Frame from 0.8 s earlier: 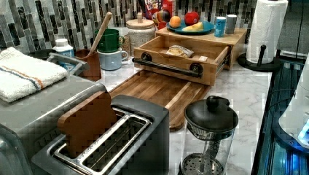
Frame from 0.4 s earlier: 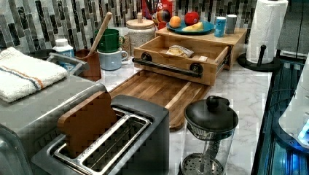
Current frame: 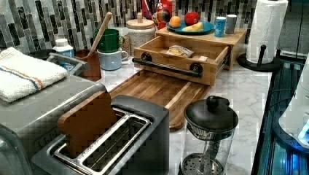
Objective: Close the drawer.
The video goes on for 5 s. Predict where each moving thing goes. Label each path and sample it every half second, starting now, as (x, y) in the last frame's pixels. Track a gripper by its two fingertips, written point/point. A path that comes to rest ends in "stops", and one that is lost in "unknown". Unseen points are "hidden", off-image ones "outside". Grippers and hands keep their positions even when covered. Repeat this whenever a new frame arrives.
wooden drawer with black handle: (182, 59) (182, 59) (182, 59) (182, 59) (182, 59) (182, 59) (182, 59) (182, 59) (183, 58) (187, 54) (192, 51)
black robot gripper: (151, 14)/(154, 13) (145, 16)/(160, 12) (150, 21)/(159, 19) (149, 22)/(152, 20) (152, 47)/(154, 46) (156, 80)/(158, 79) (159, 87)/(162, 86) (157, 84)/(160, 82) (160, 77)/(163, 76) (164, 73)/(167, 71) (170, 68)/(172, 66)

